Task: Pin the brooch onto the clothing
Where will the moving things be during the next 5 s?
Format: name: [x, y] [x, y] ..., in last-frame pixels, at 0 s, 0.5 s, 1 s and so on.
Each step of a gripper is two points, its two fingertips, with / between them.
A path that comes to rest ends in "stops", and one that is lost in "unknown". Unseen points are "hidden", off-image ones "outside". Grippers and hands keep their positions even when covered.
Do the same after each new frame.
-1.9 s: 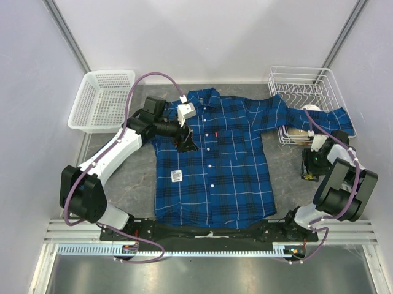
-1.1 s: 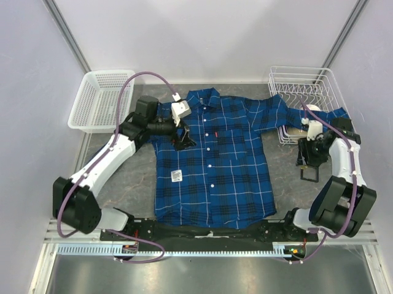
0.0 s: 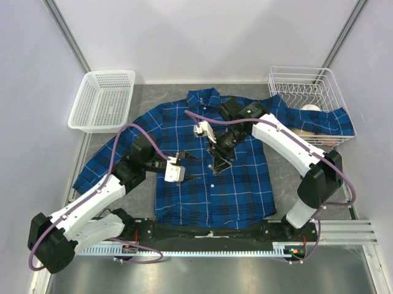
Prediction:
gold brooch: [212, 170] [207, 173] [206, 175] [204, 173] [204, 166] [204, 160] [204, 162] [202, 162] [202, 162] [201, 163] [198, 160]
robot's left gripper: [203, 160]/[201, 176] [205, 164]/[203, 176] [206, 171]/[204, 176] [203, 174]/[203, 174] [200, 158]/[200, 158] [201, 157]/[201, 157] [201, 158]/[201, 158] [197, 156]/[198, 160] [197, 160]/[197, 160] [198, 161]/[198, 161] [195, 158]/[195, 158]
robot's right gripper: [214, 174]/[214, 166] [208, 177]/[207, 169] [206, 178]/[205, 170] [206, 172]/[205, 157] [219, 152]/[222, 139] [208, 163]/[209, 154] [205, 159]/[205, 159] [204, 159]/[204, 159] [203, 160]/[203, 160] [203, 161]/[203, 161] [202, 168]/[202, 154]

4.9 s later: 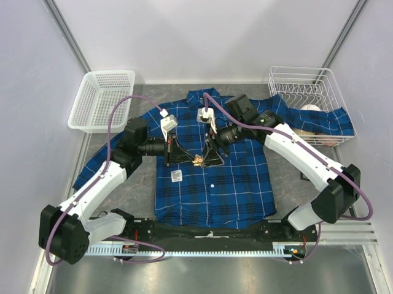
robot's right gripper: [202, 168]/[203, 155] [195, 161]/[198, 151] [196, 158]/[197, 154] [200, 158]/[202, 153] [200, 160]/[203, 149] [194, 154]/[198, 147] [195, 154]/[197, 150] [197, 154]/[198, 152] [198, 155]/[199, 151] [207, 159]/[209, 150] [204, 167]/[204, 160]

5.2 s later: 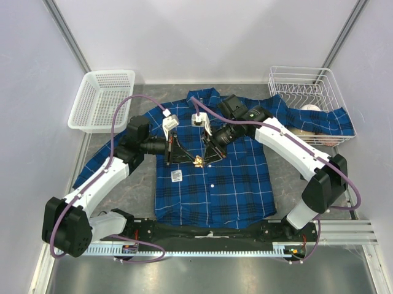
gold brooch: [198, 161] [197, 162] [196, 162] [197, 163] [197, 162] [197, 160] [195, 159] [192, 152] [189, 146] stops
robot's left gripper: [195, 159]/[195, 159] [192, 158]/[192, 163] [193, 161]/[193, 167] [195, 163]/[195, 165] [195, 163]/[195, 163] [197, 161]/[197, 162] [195, 155]/[197, 160] [181, 148]/[184, 157] [186, 149]/[187, 157] [188, 146]/[189, 151] [190, 149]/[190, 150]
robot's right gripper: [203, 165]/[203, 163] [202, 164]/[202, 164] [201, 165]/[201, 165] [200, 166]/[200, 166] [201, 164]/[201, 164] [201, 163]/[201, 163] [198, 162]/[198, 162] [198, 156]/[198, 156] [193, 148]/[193, 148] [194, 150]/[194, 150] [197, 153]/[198, 143]

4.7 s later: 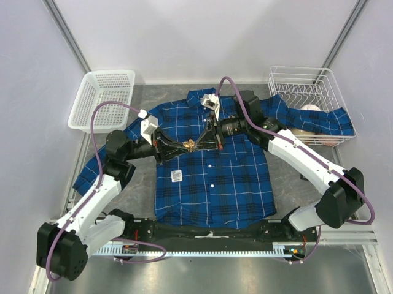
gold brooch: [190, 146] [191, 149] [192, 156] [192, 160] [192, 160] [192, 160] [192, 159] [185, 158] [172, 159] [172, 148] [179, 145]
robot's left gripper: [189, 148]/[189, 149] [189, 152]/[189, 152] [189, 159]/[189, 159] [189, 162]/[189, 162] [190, 164]/[190, 164] [190, 165]/[190, 165] [189, 162]/[189, 162] [183, 161]/[183, 161] [164, 168]/[164, 168] [158, 151]/[158, 151] [153, 122]/[153, 122]
robot's right gripper: [194, 150]/[194, 150] [202, 152]/[204, 132] [193, 164]/[190, 150] [192, 164]/[190, 154] [190, 160]/[189, 157] [190, 159]/[190, 159] [190, 154]/[190, 154] [203, 155]/[206, 137] [217, 148]/[225, 136] [214, 145]/[224, 133] [215, 137]/[226, 126]

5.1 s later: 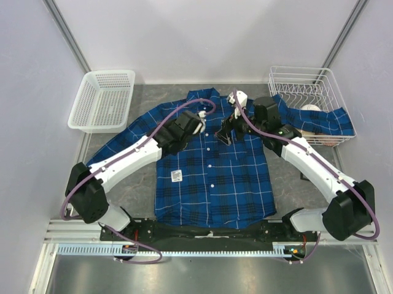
gold brooch: [181, 144] [185, 141] [193, 151] [197, 157] [198, 160] [196, 162] [194, 161] [191, 151] [188, 130] [186, 131] [184, 132]
robot's left gripper: [159, 124]/[159, 124] [179, 135]/[179, 135] [190, 154]/[190, 154] [194, 159]/[194, 159] [194, 162]/[194, 162] [193, 164]/[193, 164] [190, 166]/[190, 168] [166, 143]/[172, 150] [176, 132]/[179, 136] [184, 130]/[186, 132] [188, 130]/[188, 131]
robot's right gripper: [215, 136]/[226, 124] [219, 139]/[229, 127] [209, 150]/[215, 138] [209, 164]/[210, 151] [205, 165]/[206, 157] [203, 164]/[203, 158] [201, 162]/[201, 162] [198, 146]/[198, 146] [195, 132]/[195, 132] [191, 134]/[191, 134] [191, 134]/[191, 134]

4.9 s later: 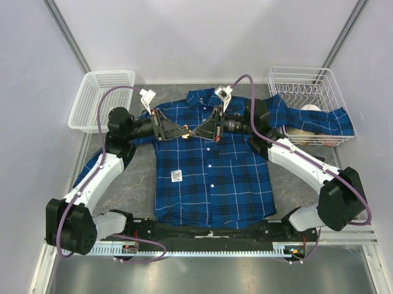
gold brooch: [186, 132] [175, 132] [164, 133] [161, 141] [160, 147] [158, 144] [157, 143] [156, 144] [157, 144] [159, 142] [161, 140]
blue plaid shirt: [212, 154] [212, 154] [212, 154] [213, 155] [215, 164] [216, 168] stops
robot's left gripper: [187, 130]/[188, 131] [183, 128]/[183, 128] [164, 130]/[164, 130] [162, 139]/[162, 139] [160, 147]/[161, 147] [159, 141]/[159, 141] [157, 141]/[158, 141] [157, 141]/[157, 141] [157, 144]/[157, 144] [158, 141]/[158, 141] [165, 133]/[165, 133]
robot's right gripper: [191, 134]/[191, 134] [189, 134]/[193, 126] [191, 141]/[200, 130] [190, 166]/[196, 154] [202, 187]/[204, 173] [181, 119]/[191, 113] [182, 135]/[192, 133] [175, 134]/[183, 132] [179, 135]/[180, 135] [179, 133]/[179, 133] [180, 123]/[180, 123]

